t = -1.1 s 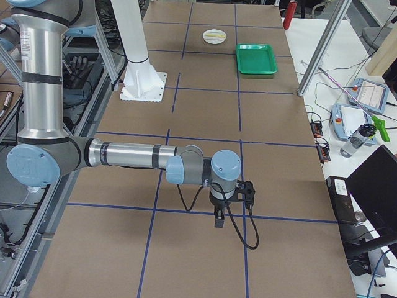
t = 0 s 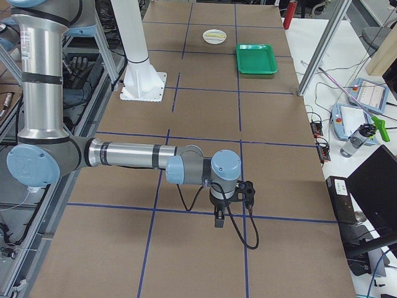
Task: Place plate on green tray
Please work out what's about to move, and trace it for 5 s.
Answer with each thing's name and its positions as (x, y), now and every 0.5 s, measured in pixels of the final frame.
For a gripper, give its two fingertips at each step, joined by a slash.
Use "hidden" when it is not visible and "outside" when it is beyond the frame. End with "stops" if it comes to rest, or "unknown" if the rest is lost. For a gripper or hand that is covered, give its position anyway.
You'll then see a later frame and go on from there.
white plate with yellow cutlery: (215, 37) (215, 37) (215, 37) (215, 37) (216, 36) (217, 34) (234, 34) (246, 42) (255, 54) (254, 57) (254, 60)
right gripper: outside (220, 21)/(220, 18) (218, 25)/(218, 23) (217, 30)/(217, 28) (217, 31)/(217, 29) (218, 28)/(218, 27) (233, 27)/(233, 26) (244, 35)/(244, 33) (253, 46)/(252, 45) (254, 43)/(252, 41) (255, 40)/(251, 38)

